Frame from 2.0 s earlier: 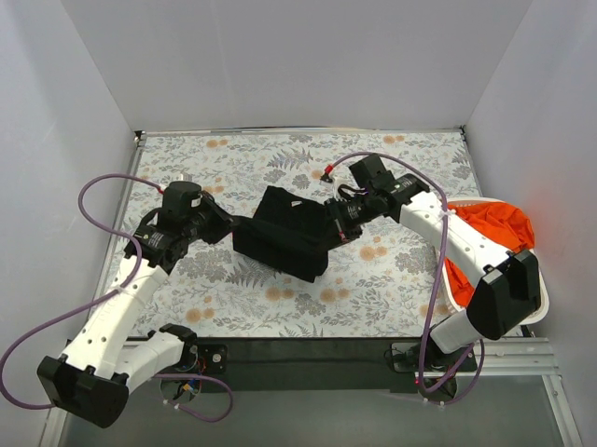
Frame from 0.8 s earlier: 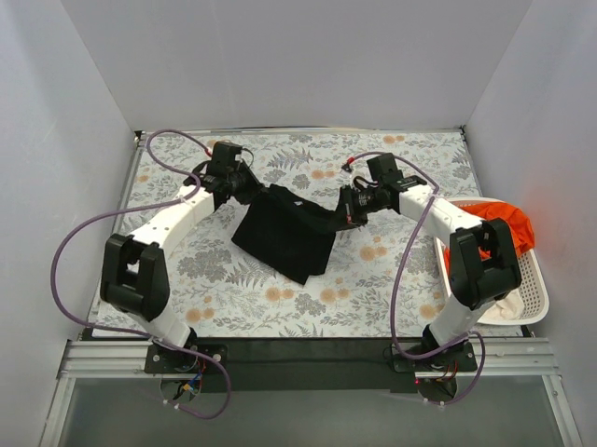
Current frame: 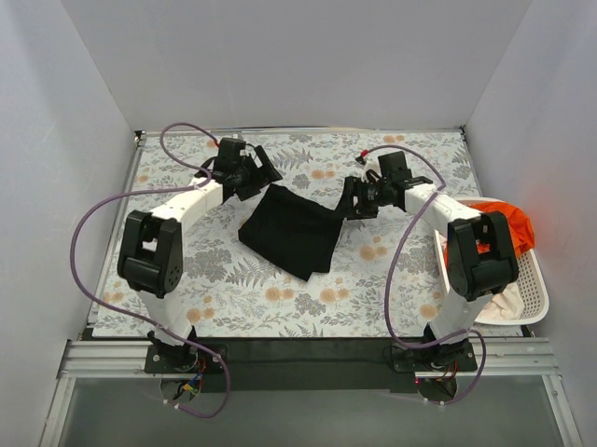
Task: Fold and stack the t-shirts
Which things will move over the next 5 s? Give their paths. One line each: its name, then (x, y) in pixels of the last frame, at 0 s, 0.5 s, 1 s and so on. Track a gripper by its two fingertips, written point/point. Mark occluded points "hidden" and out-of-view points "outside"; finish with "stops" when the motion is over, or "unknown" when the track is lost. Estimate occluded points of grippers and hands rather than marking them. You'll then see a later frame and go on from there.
robot's left gripper: (260, 191)/(281, 178) (236, 222)/(265, 210) (249, 252)/(272, 238) (256, 237)/(280, 228) (318, 253)/(334, 255) (322, 261)/(336, 265) (323, 263)/(327, 264) (325, 260)/(329, 261) (324, 261)/(327, 261) (327, 255)/(331, 256) (329, 263)/(333, 263)
robot's right gripper: (332, 217)/(344, 218) (329, 258)/(344, 257) (321, 261)/(334, 262) (344, 247)/(353, 248) (349, 251)/(355, 252) (346, 255)/(352, 256) (343, 256)/(348, 258) (340, 256)/(344, 257) (336, 258)/(336, 258) (325, 259)/(325, 259) (323, 265)/(325, 266)

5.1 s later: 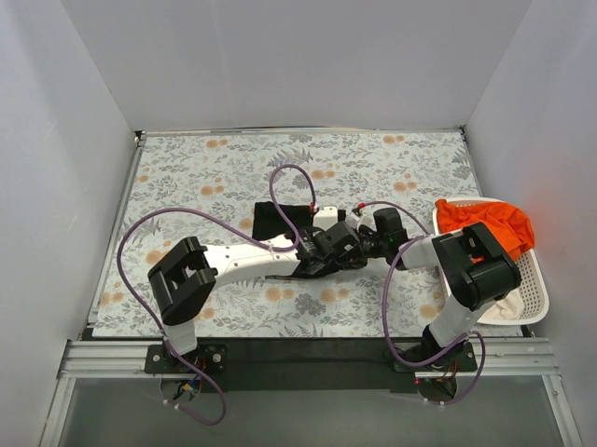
robot's left gripper: (329, 263)/(335, 263) (288, 236)/(308, 230) (245, 246)/(261, 239) (248, 269)/(251, 267) (236, 232)/(259, 220) (254, 208)/(275, 205) (266, 210)/(275, 210) (262, 201)/(265, 201) (253, 210)/(256, 209) (237, 200)/(255, 194) (252, 212)/(256, 211)
robot's right gripper: (325, 263)/(329, 265) (344, 255)/(351, 256) (327, 239)/(333, 239) (323, 259)/(329, 259) (335, 213)/(346, 211) (330, 218)/(340, 215) (330, 218)/(334, 217) (330, 211)/(330, 211) (323, 206)/(324, 206) (326, 189)/(333, 187) (294, 202)/(299, 201)

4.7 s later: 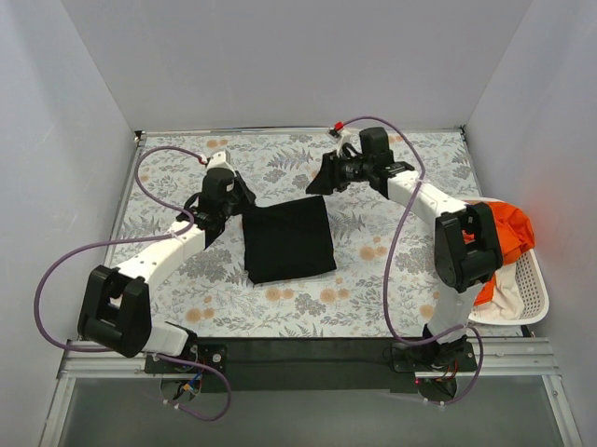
black t-shirt: (288, 239) (287, 238) (285, 234) (285, 235) (285, 236) (285, 236) (285, 236) (314, 212) (366, 190) (392, 177) (401, 170)
robot's left gripper: (250, 196)/(255, 195) (247, 211)/(250, 209) (243, 196)/(251, 189) (255, 259)/(260, 253) (243, 255)/(250, 247) (205, 228)/(228, 214) (199, 231)/(223, 219) stops
robot's right gripper: (306, 190)/(312, 187) (304, 204)/(308, 205) (314, 198)/(319, 199) (304, 257)/(308, 257) (318, 256)/(324, 256) (321, 249)/(333, 248) (312, 242)/(321, 242) (347, 211)/(348, 211) (407, 174)/(419, 173) (353, 195)/(367, 194) (352, 196)/(359, 194)

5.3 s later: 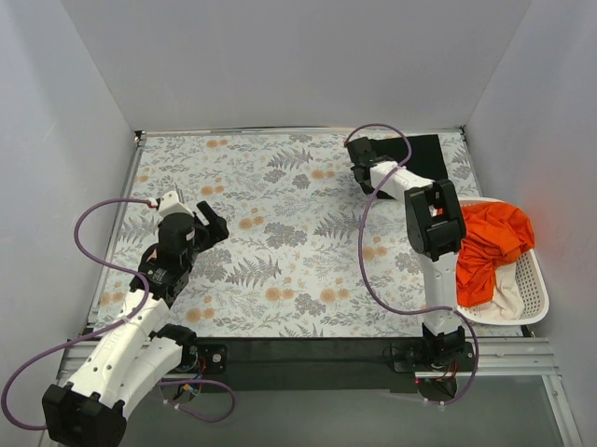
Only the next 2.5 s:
black t-shirt: (407, 166) (436, 157) stops
robot's left gripper: (199, 230)/(223, 219) (200, 231)/(224, 220) (201, 232)/(224, 221) (195, 229)/(222, 218) (184, 224)/(211, 216) (159, 231)/(187, 221)
robot's right gripper: (379, 188)/(380, 188) (408, 179)/(408, 179) (409, 176)/(412, 175) (399, 158)/(421, 153) (423, 166)/(464, 169) (437, 218)/(478, 225)

